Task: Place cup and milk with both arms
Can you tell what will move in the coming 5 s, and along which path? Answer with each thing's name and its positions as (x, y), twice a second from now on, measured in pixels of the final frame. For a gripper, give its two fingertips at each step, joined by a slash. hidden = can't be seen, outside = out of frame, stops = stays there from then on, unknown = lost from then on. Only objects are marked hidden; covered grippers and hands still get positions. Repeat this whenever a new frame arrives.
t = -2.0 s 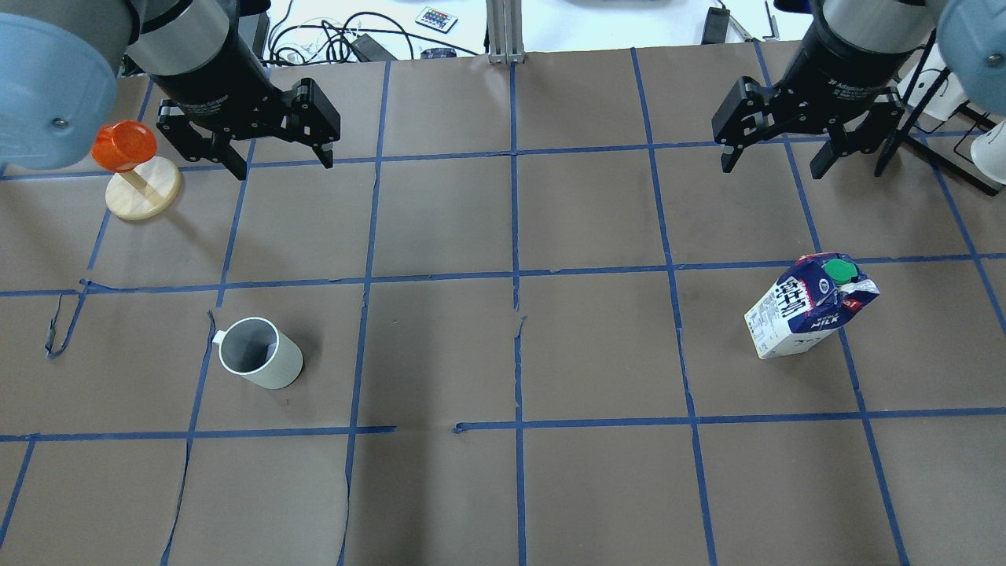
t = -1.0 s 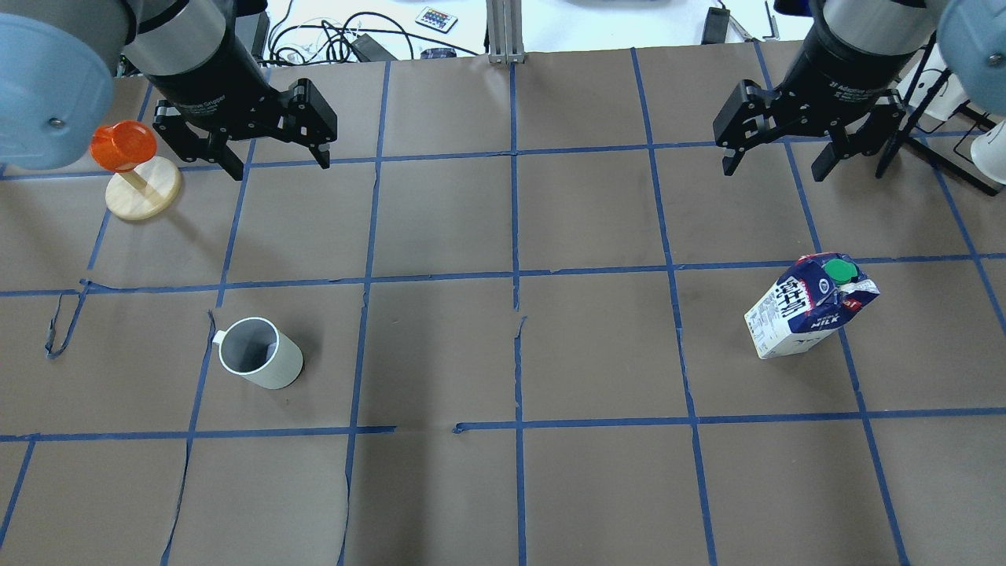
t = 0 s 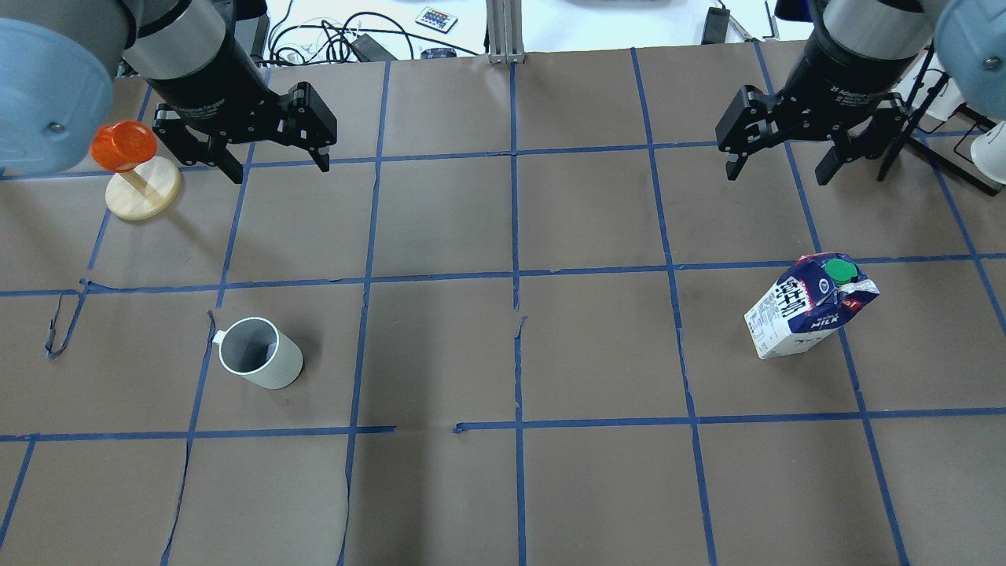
white mug: (259, 352) (259, 352) (259, 352) (259, 352) (259, 352) (260, 351) (264, 334) (310, 307) (436, 309) (486, 316) (517, 316)
robot's left gripper: (244, 177)/(323, 165) (242, 193)/(321, 181) (244, 248)/(318, 238) (237, 304)/(302, 296) (237, 344)/(294, 342) (264, 349)/(283, 348) (283, 327)/(286, 327) (362, 277)/(365, 276) (469, 287)/(471, 285) (529, 299)/(531, 297) (534, 303)/(547, 293)
robot's right gripper: (733, 172)/(816, 177) (734, 173)/(817, 177) (736, 174)/(819, 178) (738, 172)/(822, 175) (739, 169)/(822, 174) (742, 164)/(827, 169) (755, 167)/(840, 172) (811, 204)/(897, 205) (819, 233)/(901, 230) (809, 258)/(887, 254) (802, 274)/(878, 269)

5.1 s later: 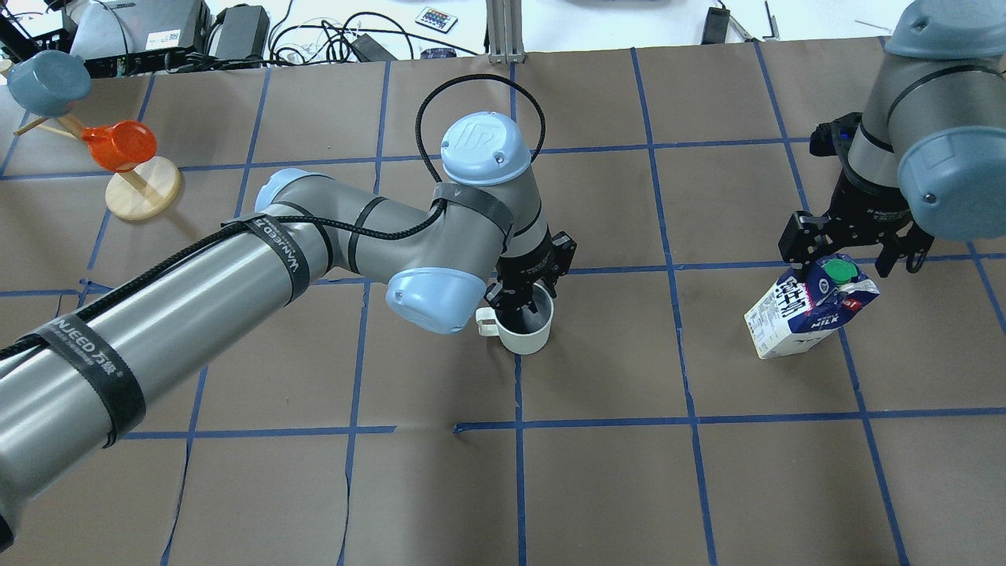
blue and white milk carton: (808, 307) (808, 307) (803, 295) (794, 274) (767, 251) (680, 227) (614, 242) (595, 262) (577, 283) stops
robot's left gripper: (532, 302)/(550, 288) (464, 252)/(525, 227) (360, 199)/(433, 182) (280, 201)/(358, 191) (249, 196)/(329, 185) (243, 198)/(324, 188) stops
robot's right gripper: (802, 276)/(877, 271) (803, 283)/(870, 279) (813, 281)/(856, 279) (819, 264)/(851, 262) (787, 224)/(819, 225) (689, 200)/(719, 201) (612, 214)/(641, 217) (584, 241)/(612, 245) (571, 259)/(599, 263) (561, 240)/(624, 248) (614, 176)/(689, 188)

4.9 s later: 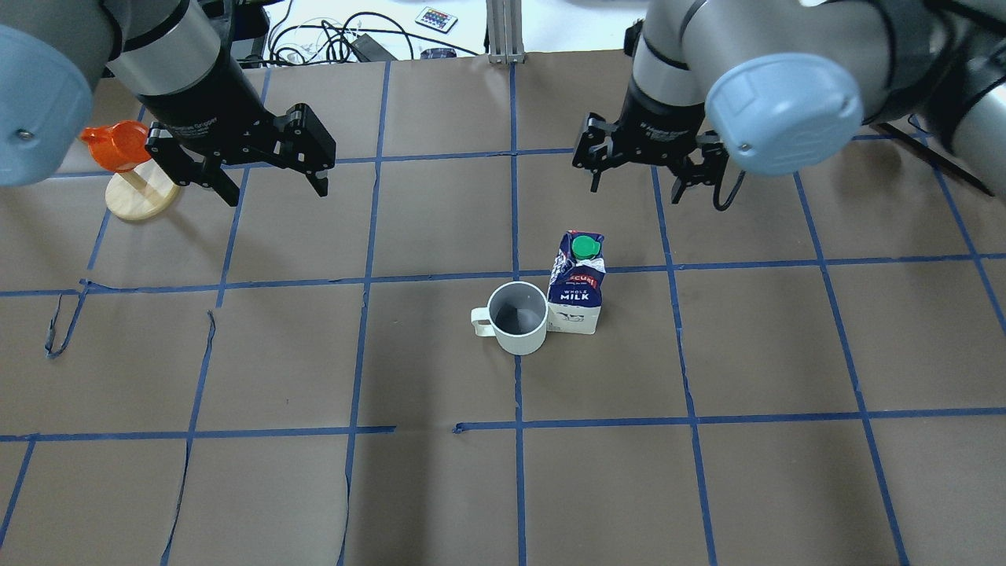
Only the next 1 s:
robot's right gripper: (600, 185)/(673, 196) (670, 156)/(752, 166) (689, 153)/(774, 156)

